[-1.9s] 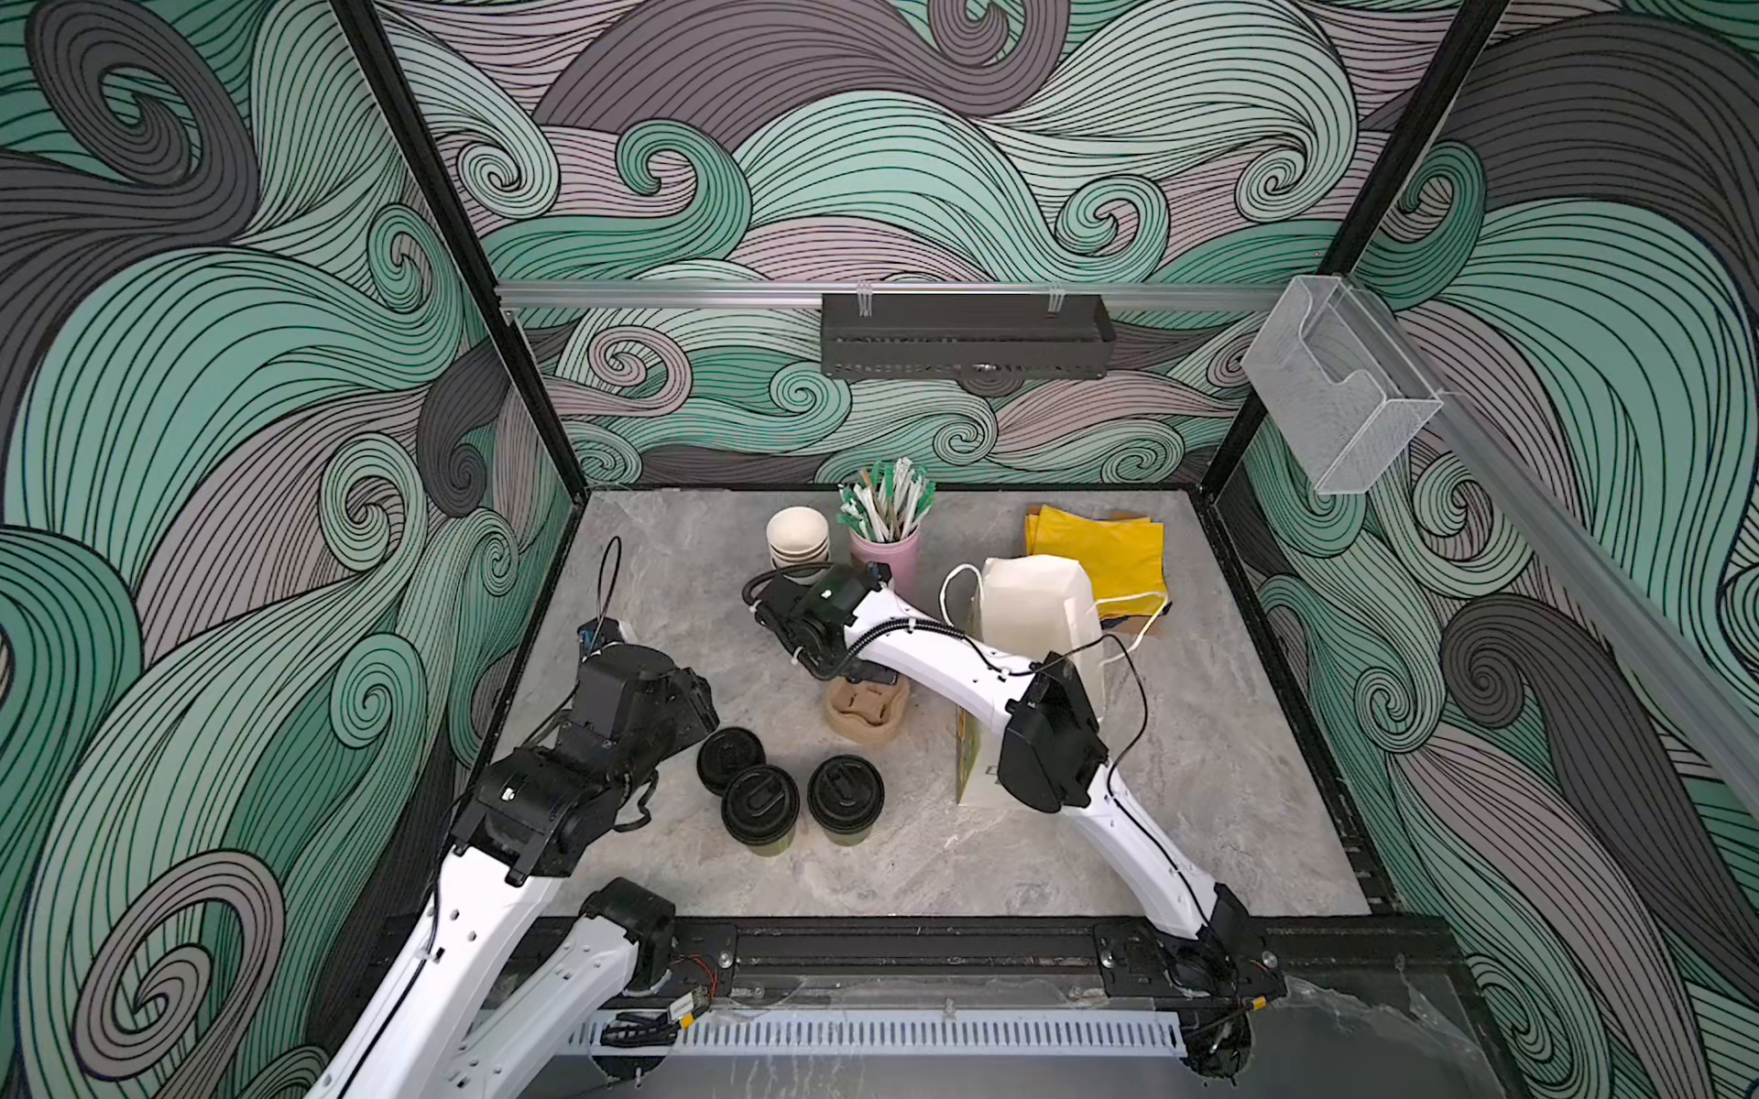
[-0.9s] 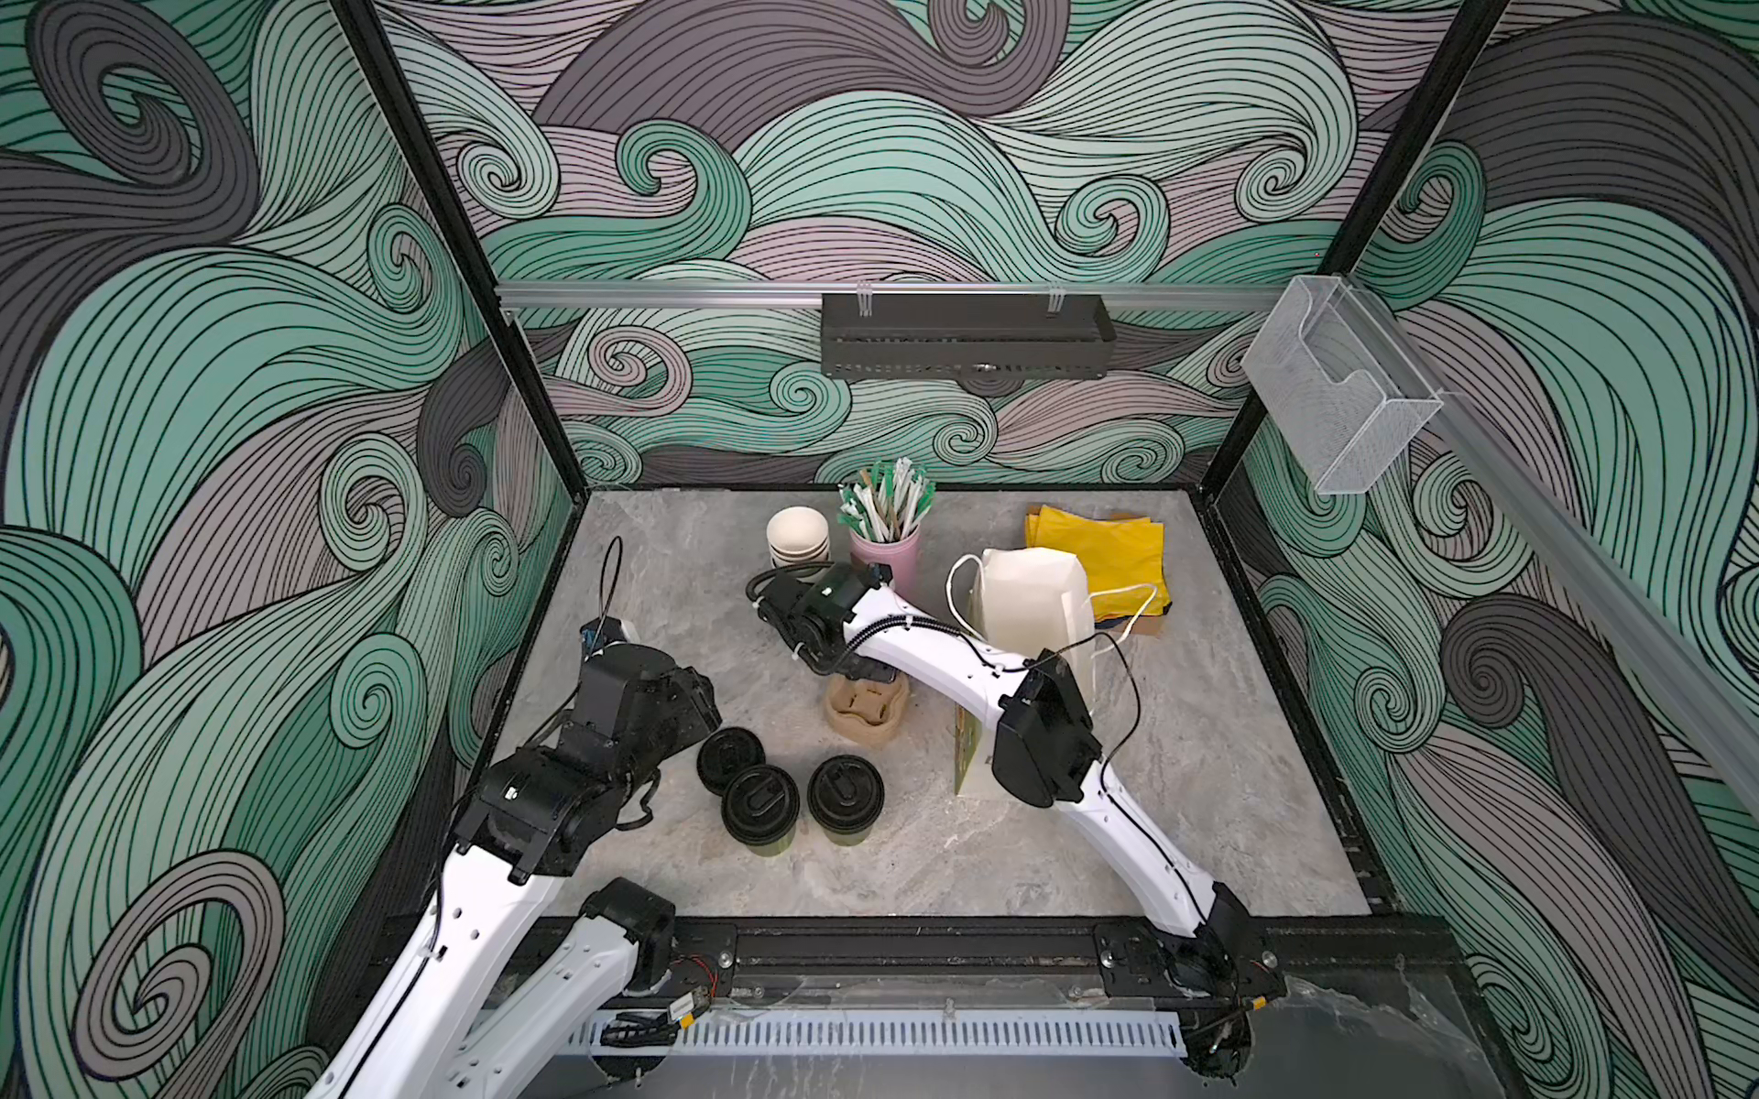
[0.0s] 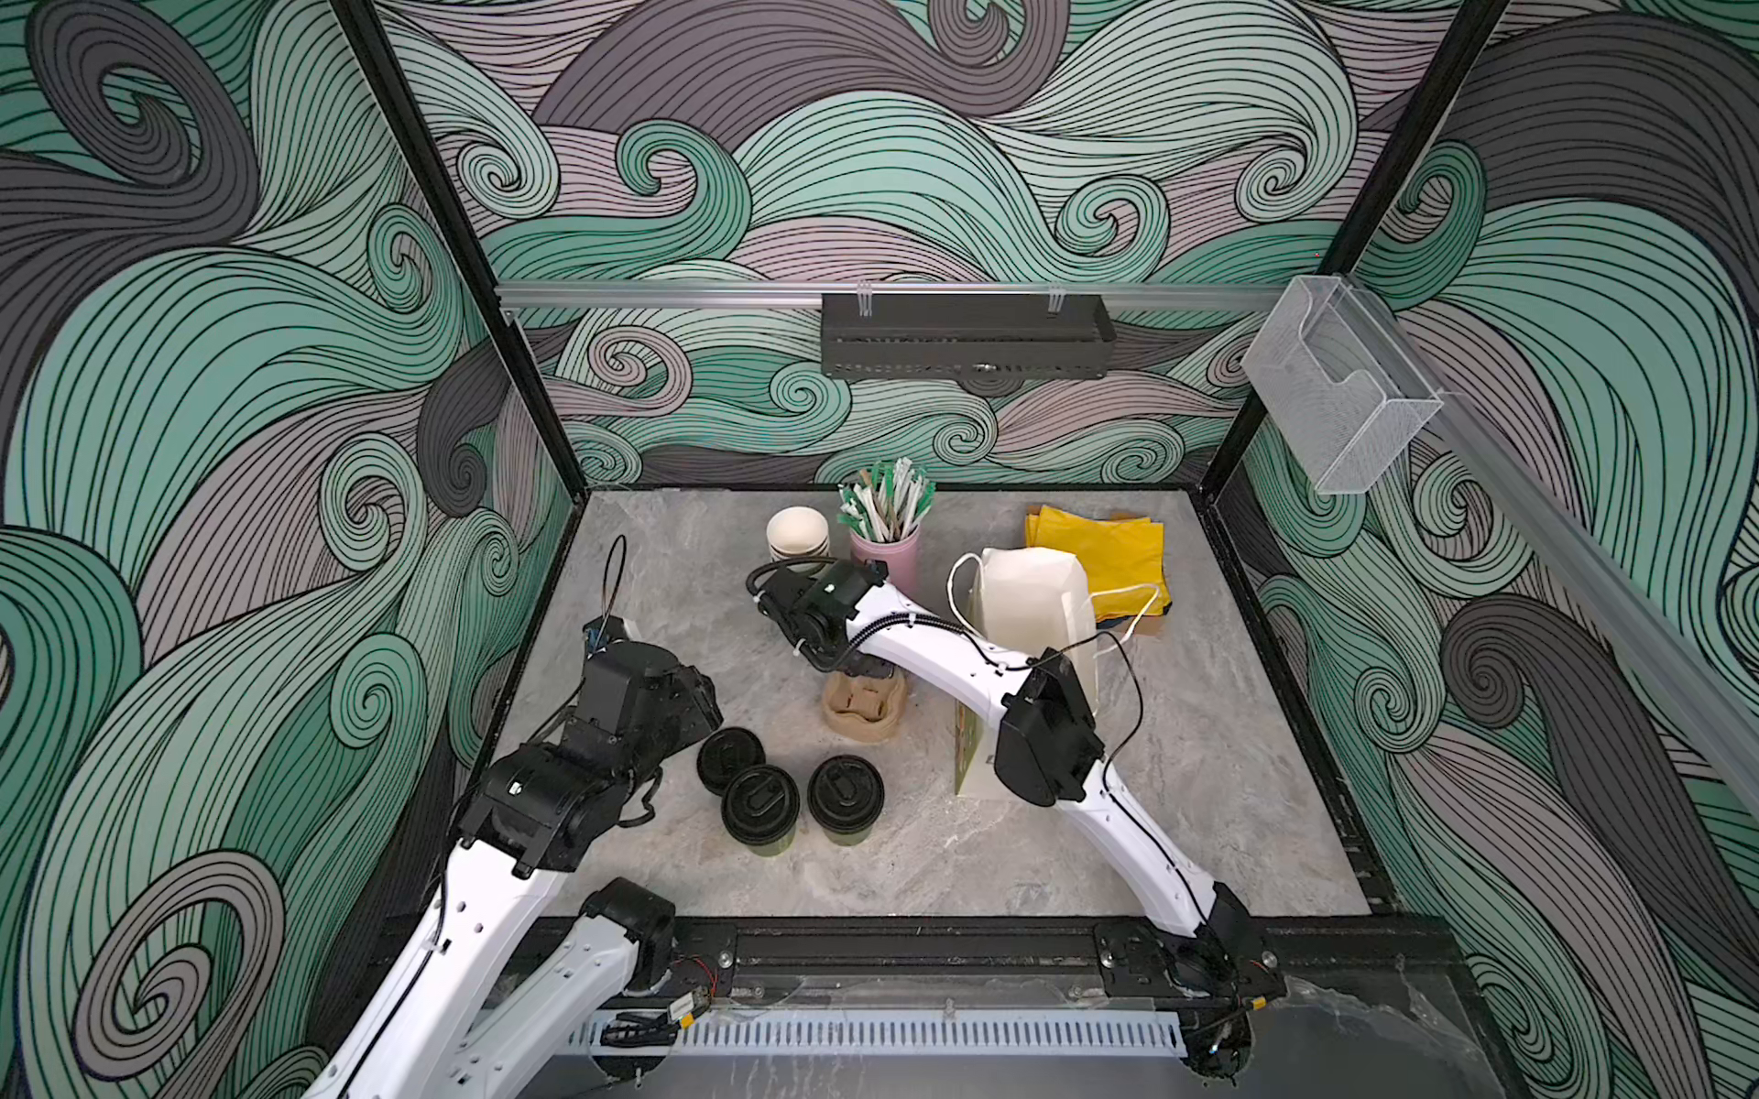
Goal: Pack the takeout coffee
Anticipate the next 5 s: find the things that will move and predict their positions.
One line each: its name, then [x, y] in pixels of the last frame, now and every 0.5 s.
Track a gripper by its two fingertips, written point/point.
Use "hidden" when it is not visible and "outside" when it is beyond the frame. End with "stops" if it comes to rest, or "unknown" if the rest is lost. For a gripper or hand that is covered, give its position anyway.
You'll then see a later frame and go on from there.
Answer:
brown pulp cup carrier: [869, 668] [856, 668] [852, 668] [847, 665] [841, 662] [836, 659] [820, 650] [878, 695] [970, 728] [1042, 718] [1055, 640]
left gripper: [709, 687]/[715, 717] [709, 687]/[715, 717] [709, 687]/[715, 717] [705, 687]/[712, 717] [702, 687]/[709, 717] [698, 687]/[706, 717] [689, 678]/[700, 715] [691, 647]/[703, 688] [796, 592]/[796, 624] [883, 562]/[883, 581] [929, 567]/[929, 579]
right gripper: [858, 673]/[874, 668] [847, 673]/[862, 668] [844, 673]/[858, 668] [839, 669]/[853, 664] [835, 666]/[848, 660] [830, 662]/[844, 657] [809, 653]/[825, 647] [865, 697]/[877, 687] [954, 726]/[961, 715] [1028, 715]/[1031, 704] [1039, 639]/[1042, 628]

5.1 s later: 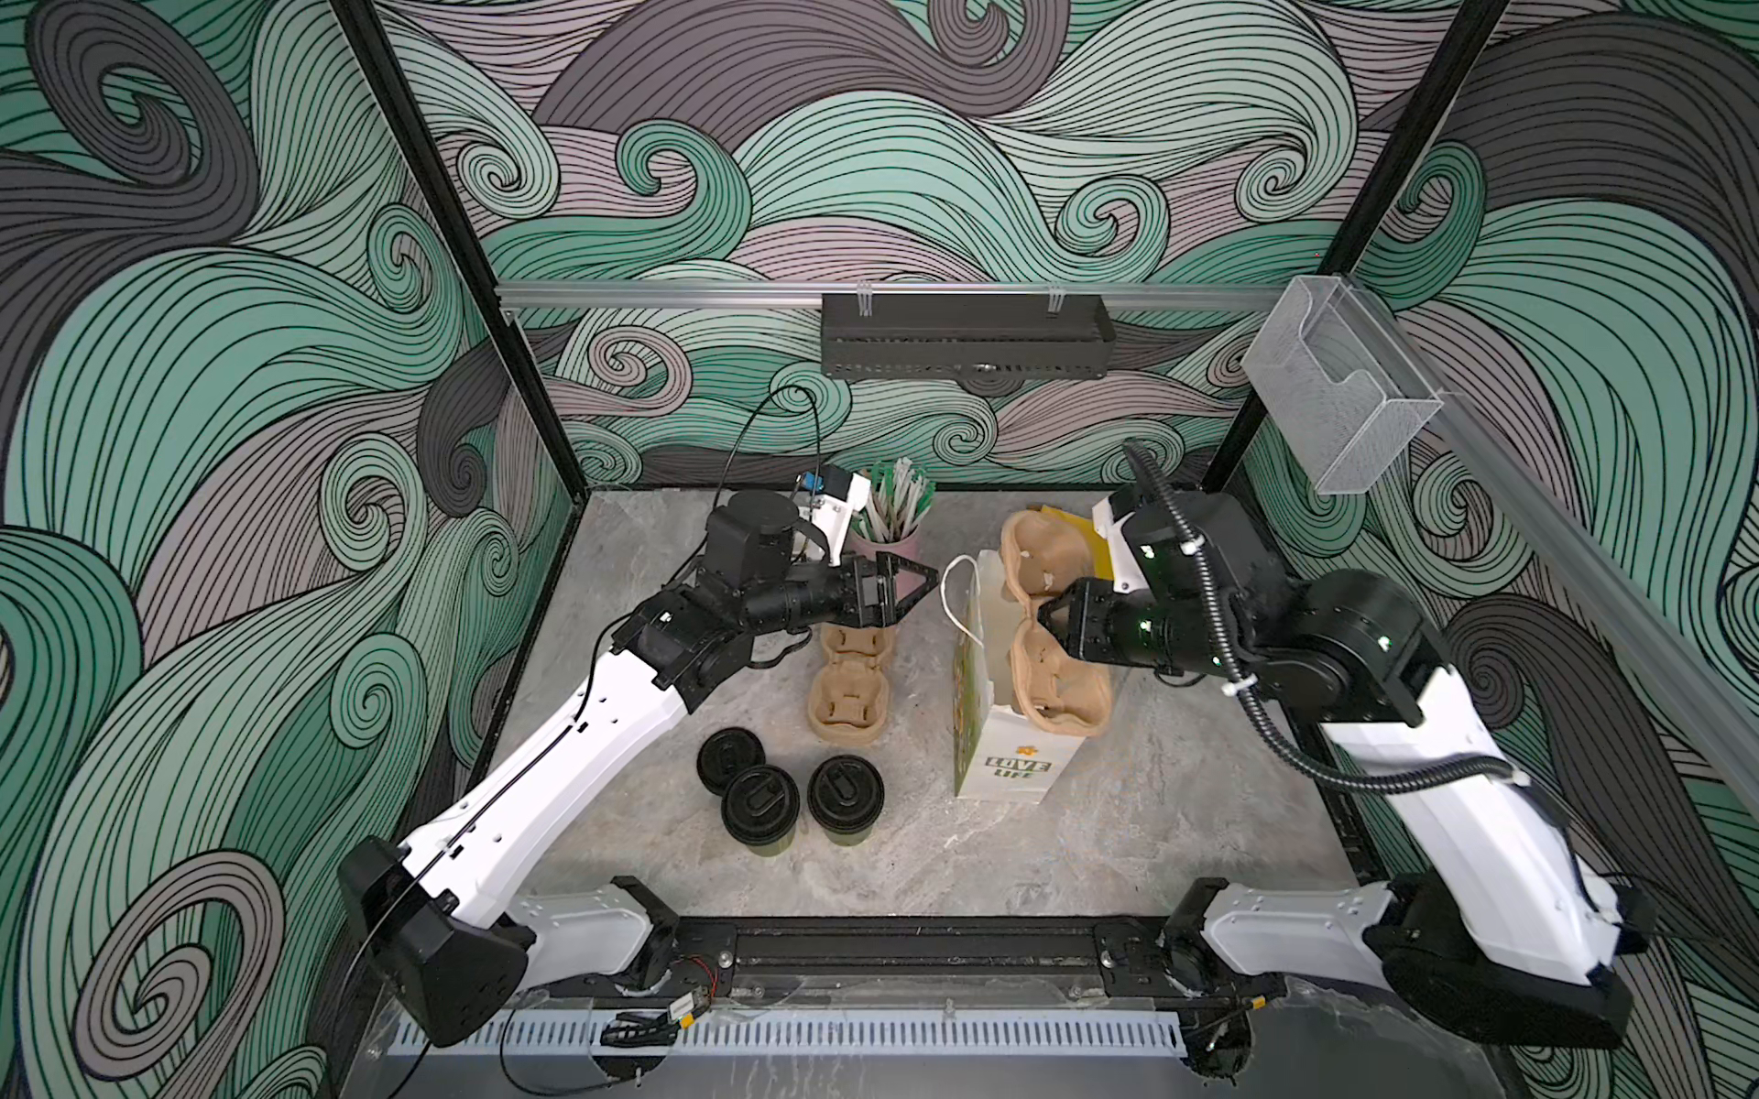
brown pulp cup carrier: [1055, 621] [1044, 596] [1044, 607] [1042, 621] [1036, 632] [1042, 644] [1044, 648] [1036, 657] [1031, 668] [1031, 679] [1033, 686]
right gripper: [1039, 621]/[1042, 610] [1031, 596]/[1036, 585] [1025, 607]/[1033, 596] [1023, 621]/[1031, 610] [1017, 632]/[1028, 621] [1024, 642]/[1036, 631] [1023, 646]/[1033, 635] [1017, 654]/[1028, 643] [1011, 662]/[1023, 651] [1011, 670]/[1023, 659] [1014, 678]/[1025, 667]

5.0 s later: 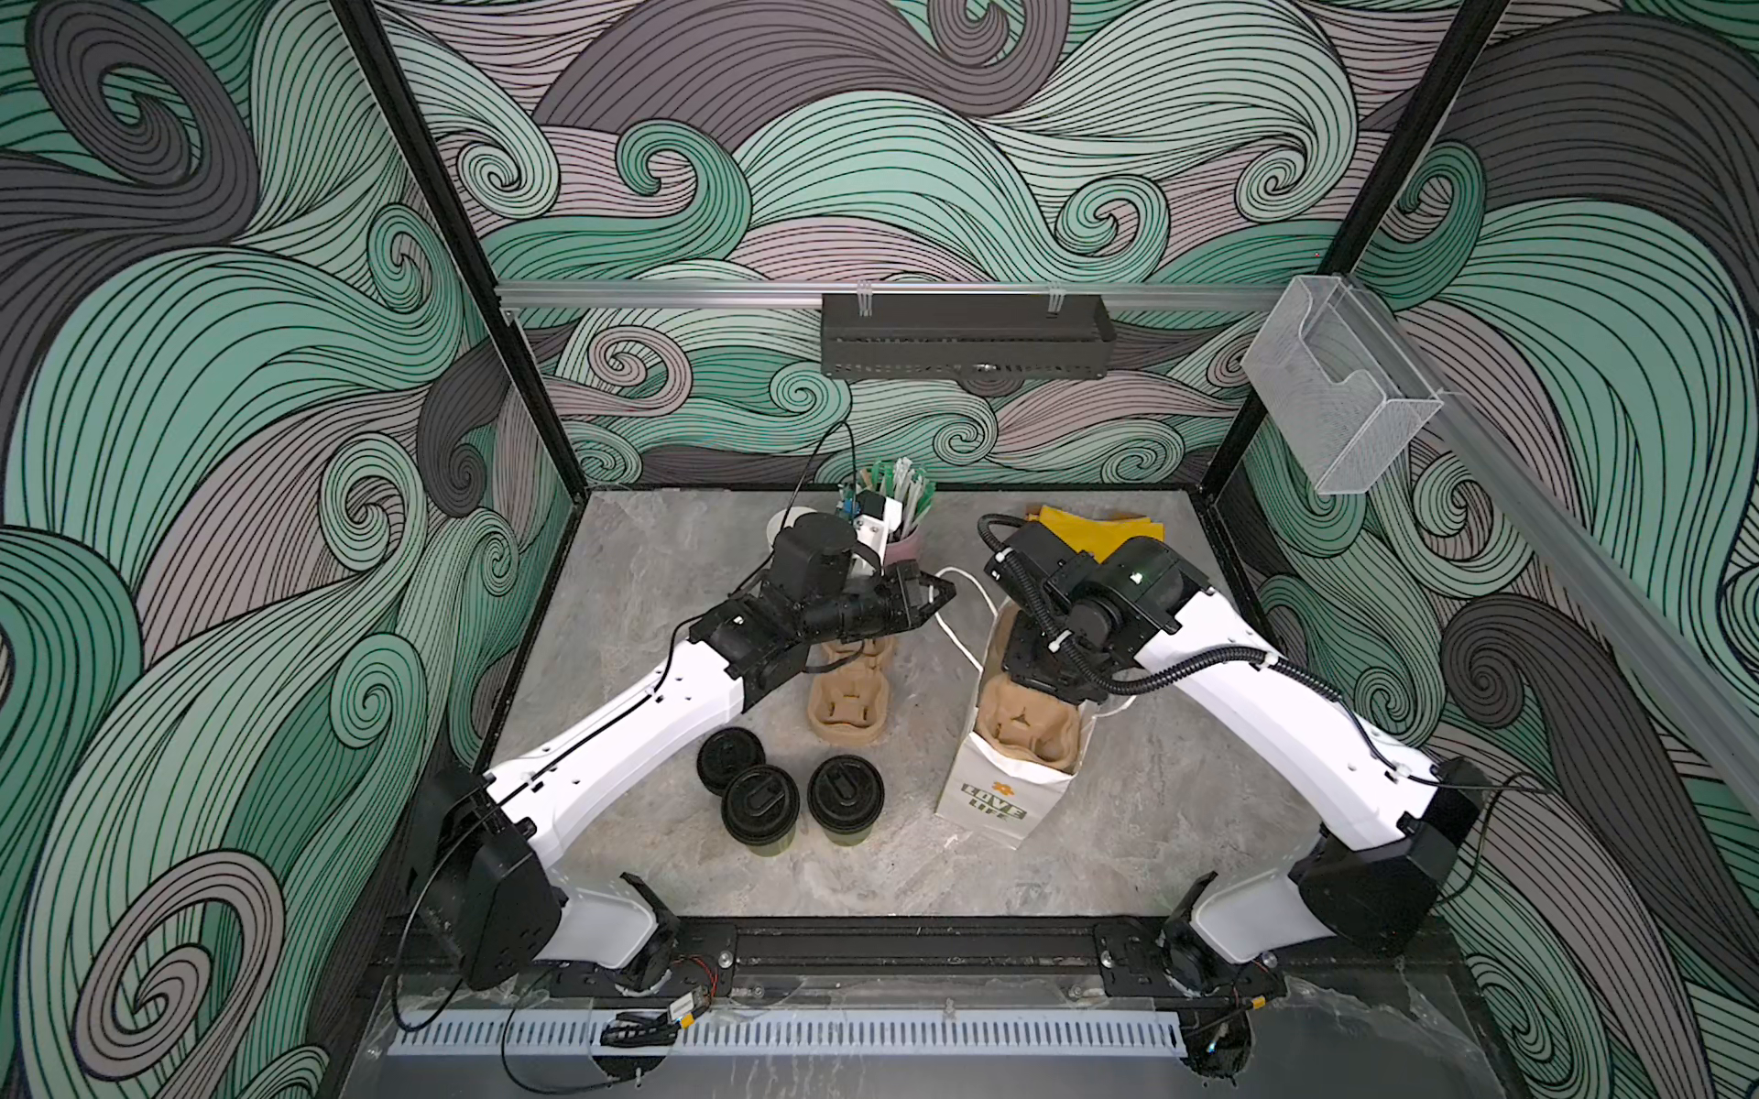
right gripper: [1014, 679]/[1025, 668] [1012, 689]/[1025, 680] [1011, 700]/[1025, 691] [1010, 711]/[1023, 702] [1014, 718]/[1032, 710] [1015, 715]/[1042, 707] [1006, 696]/[1033, 686] [1002, 664]/[1021, 647] [1039, 642]/[1051, 620] [1122, 652]/[1135, 638] [1097, 687]/[1102, 662]

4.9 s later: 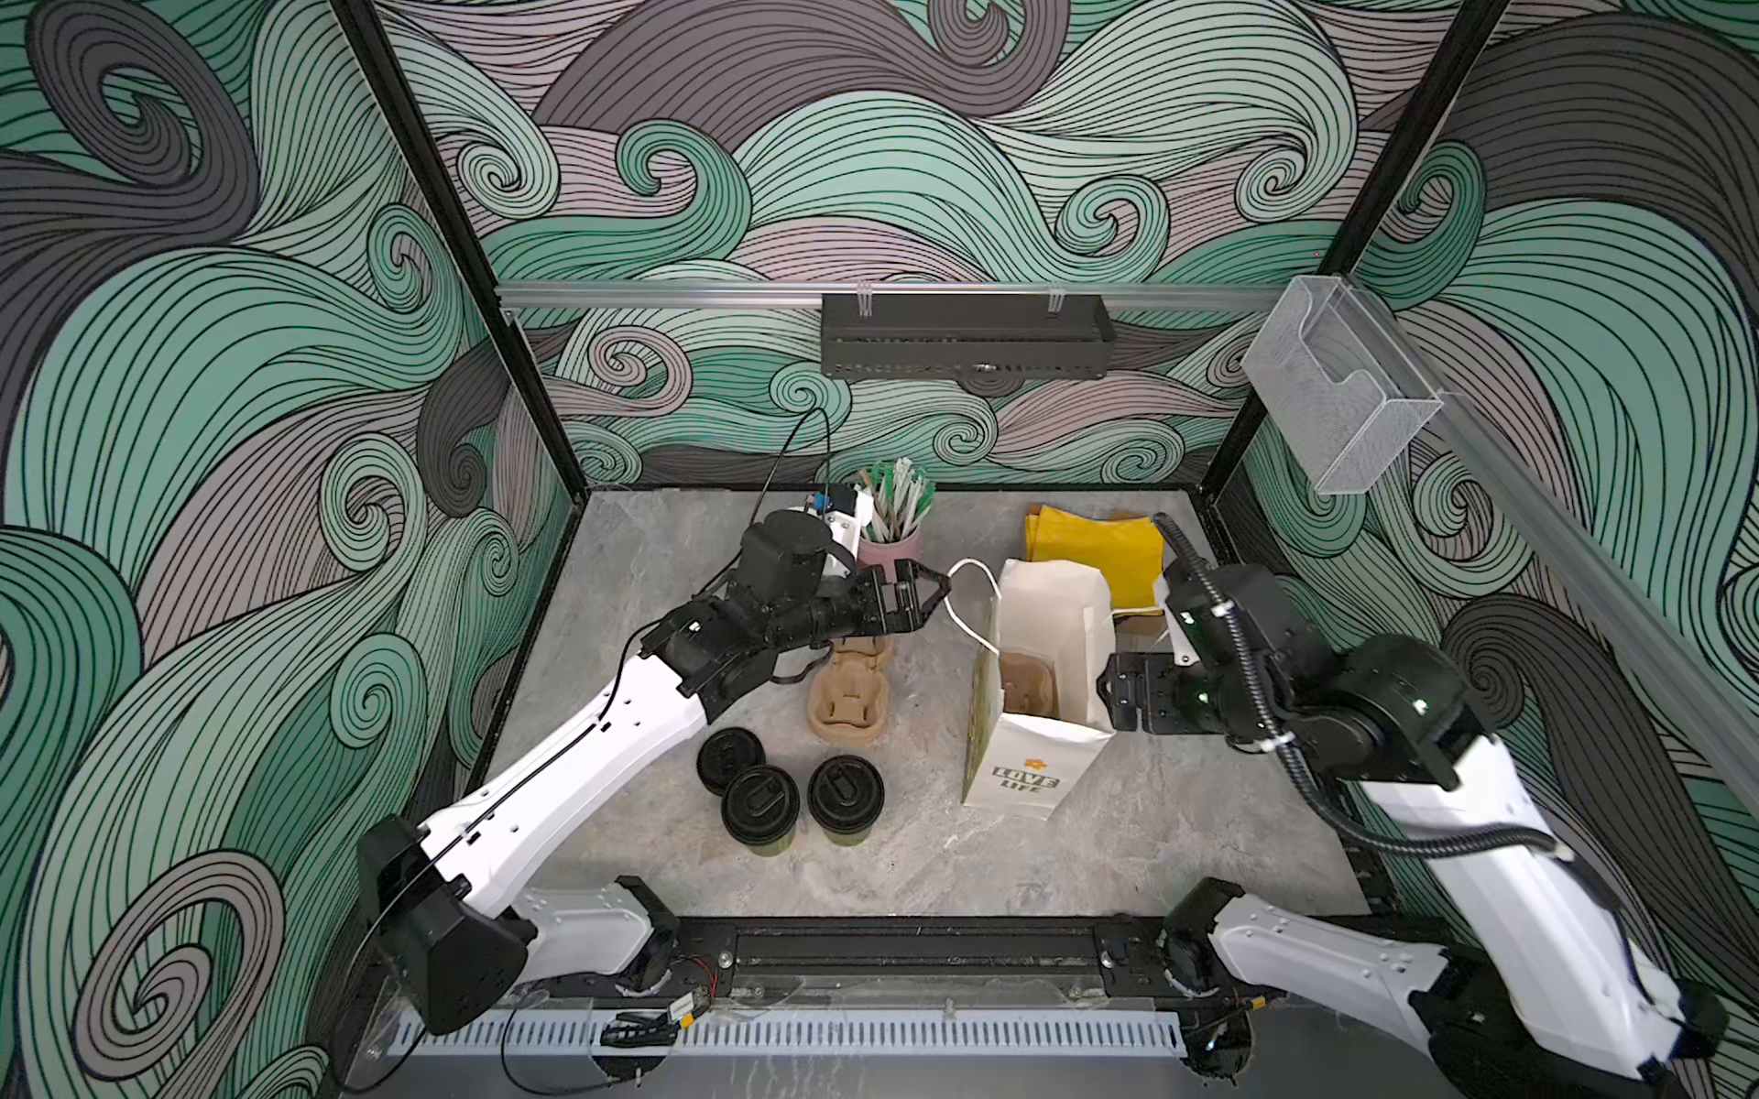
brown pulp cup carrier: [1031, 703] [1031, 703] [1028, 703] [1018, 696] [1012, 690] [1006, 684] [1000, 679] hidden [1000, 679] stops
white paper bag: [1039, 687] [1039, 687] [1037, 687] [1027, 677] [1022, 670] [1018, 663] stops
left gripper: [951, 580]/[951, 591] [958, 582]/[956, 596] [950, 602]/[947, 615] [939, 578]/[936, 592] [924, 555]/[920, 574] [910, 534]/[903, 559] [883, 517]/[876, 547] [731, 570]/[737, 600] [679, 639]/[687, 664] [665, 657]/[675, 681] [665, 657]/[676, 681]
right gripper: [1099, 692]/[1105, 668] [1087, 666]/[1093, 641] [1083, 662]/[1089, 649] [1066, 643]/[1072, 632] [1068, 627]/[1072, 613] [1073, 611]/[1075, 594] [1064, 610]/[1062, 588] [906, 769]/[884, 720] [861, 830]/[831, 783] [839, 838]/[830, 781] [836, 835]/[843, 772]

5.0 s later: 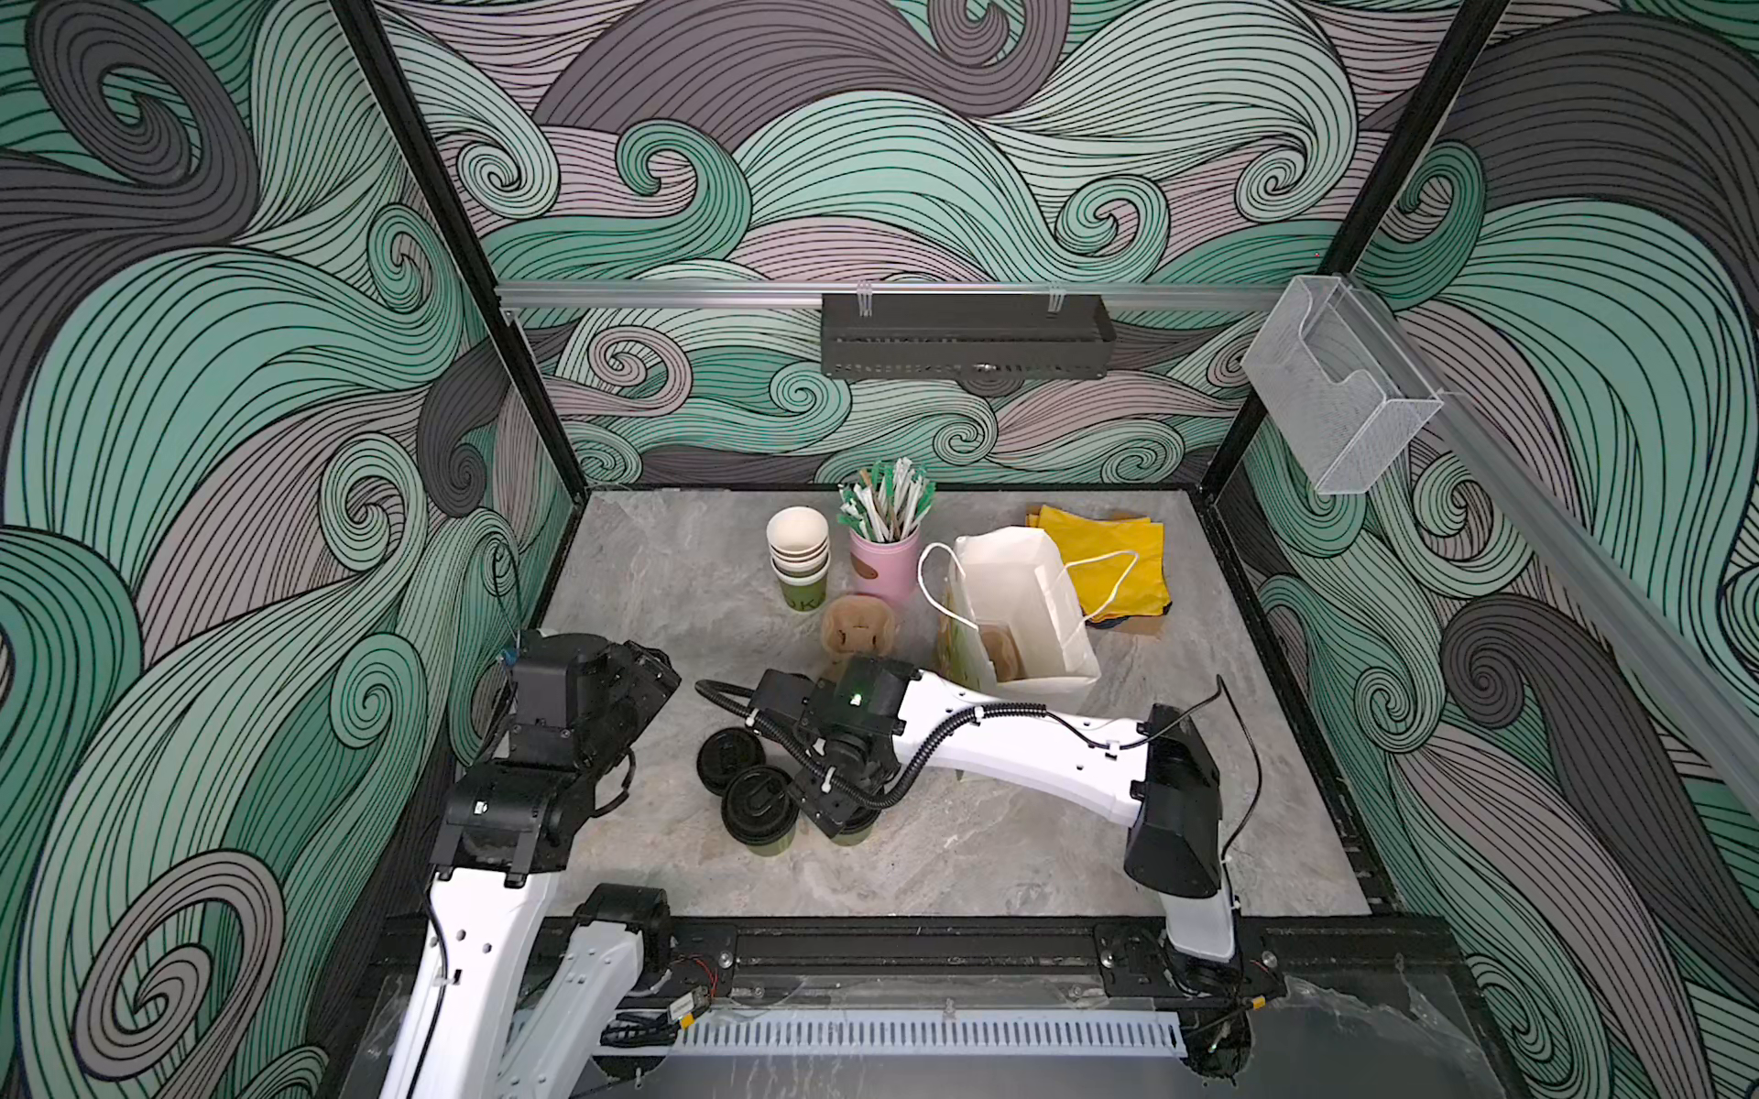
green coffee cup with black lid: [847, 800] [847, 800] [847, 800] [847, 800] [862, 792] [907, 735] [970, 674] [1035, 612] [1035, 611] [1029, 634] [1035, 649]
left gripper: [665, 657]/[676, 681] [665, 657]/[676, 681] [665, 657]/[676, 681] [665, 657]/[676, 681] [668, 636]/[681, 666] [719, 583]/[720, 614] [809, 566]/[808, 590] [902, 551]/[899, 569] [936, 561]/[934, 577] stops
right gripper: [836, 835]/[844, 772] [836, 835]/[847, 769] [836, 832]/[849, 769] [836, 830]/[852, 769] [853, 827]/[862, 762] [919, 781]/[904, 699] [986, 720]/[978, 634] [1054, 659]/[1054, 570] [1034, 648]/[1049, 571] [1003, 647]/[1060, 621] [1002, 654]/[1071, 641]

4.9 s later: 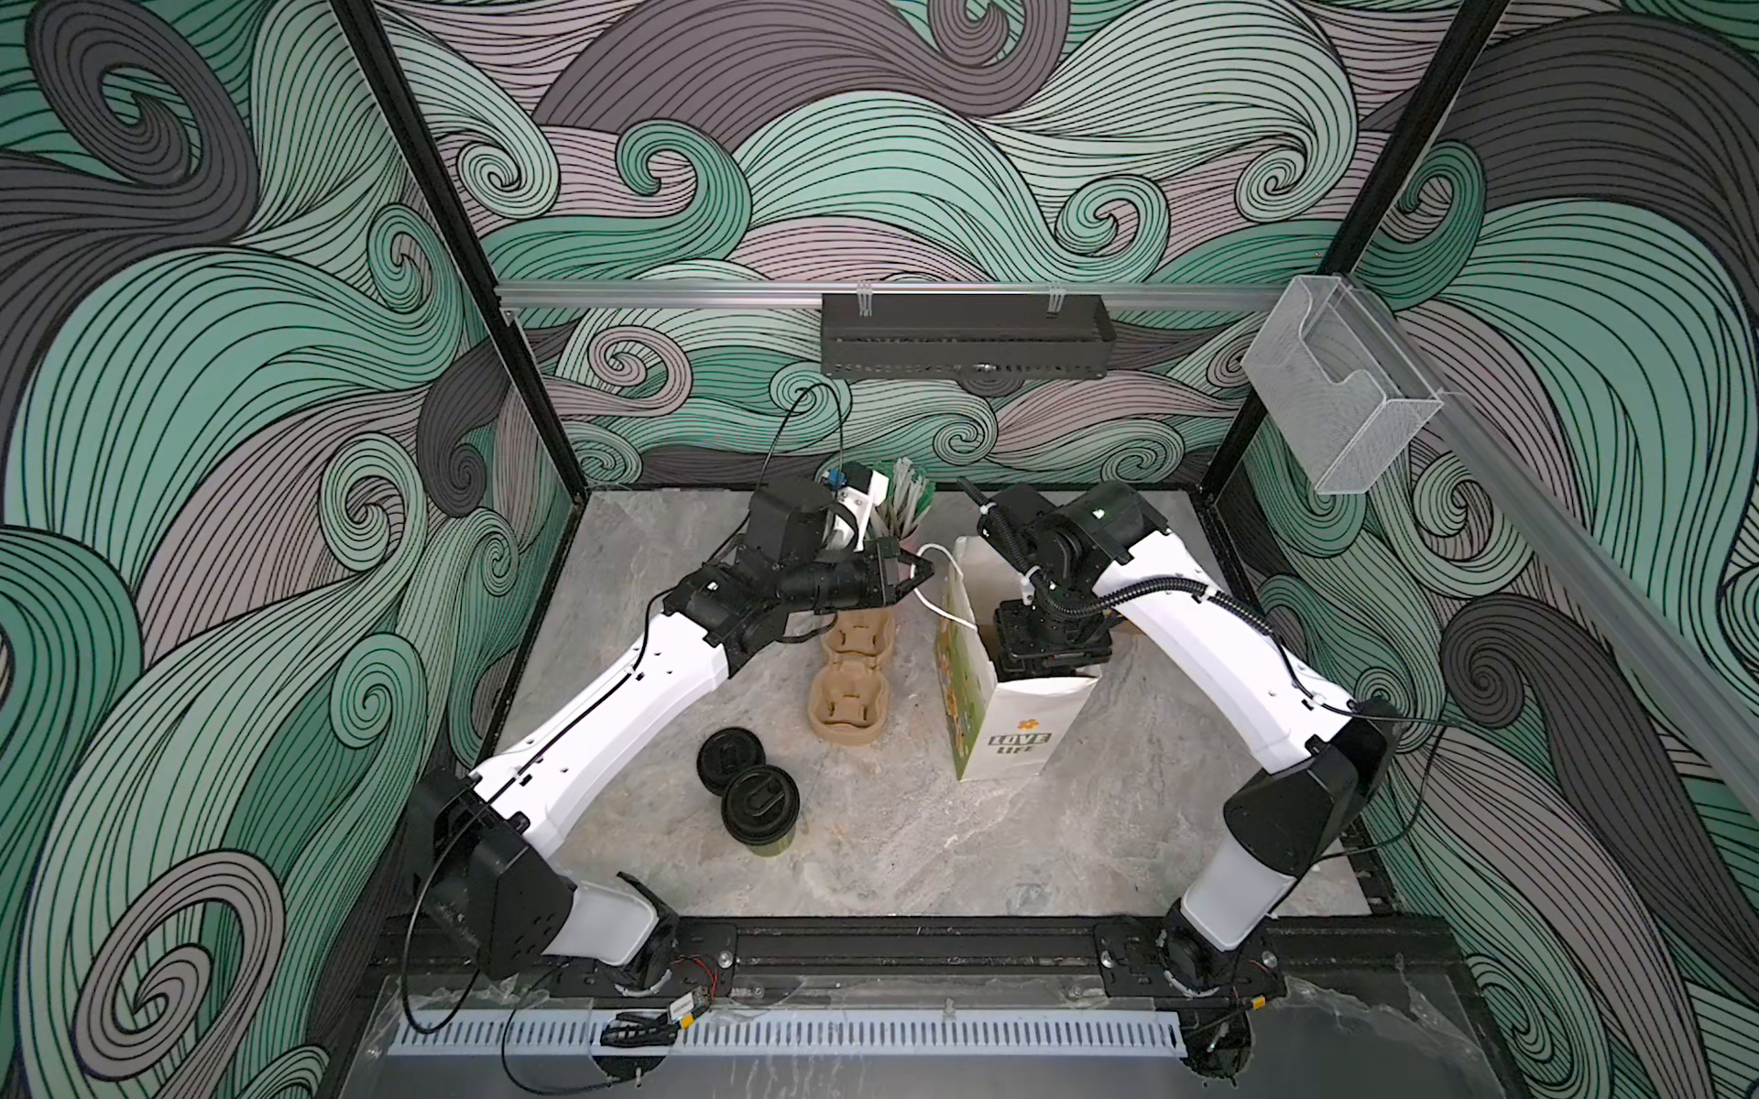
green coffee cup with black lid: [1036, 648] [1026, 652] [1020, 656] [1020, 661] [1020, 662] [1020, 662] [1015, 663] [1011, 665] [1007, 667] [995, 670] [988, 673]
left gripper: [932, 566]/[932, 574] [932, 568]/[932, 576] [932, 571]/[932, 579] [932, 571]/[932, 580] [929, 576]/[929, 584] [918, 588]/[918, 596] [911, 594]/[911, 603] [907, 596]/[907, 605] [902, 599]/[902, 607] [899, 603]/[899, 612] [892, 609]/[892, 617]
right gripper: [1003, 654]/[1072, 640] [993, 656]/[1062, 646] [989, 659]/[1056, 650] [989, 664]/[1053, 656] [989, 665]/[1053, 657] [989, 665]/[1053, 657] [985, 666]/[1048, 657] [981, 668]/[1044, 660] [977, 670]/[1040, 662] [965, 673]/[1026, 664] [957, 675]/[1018, 667]

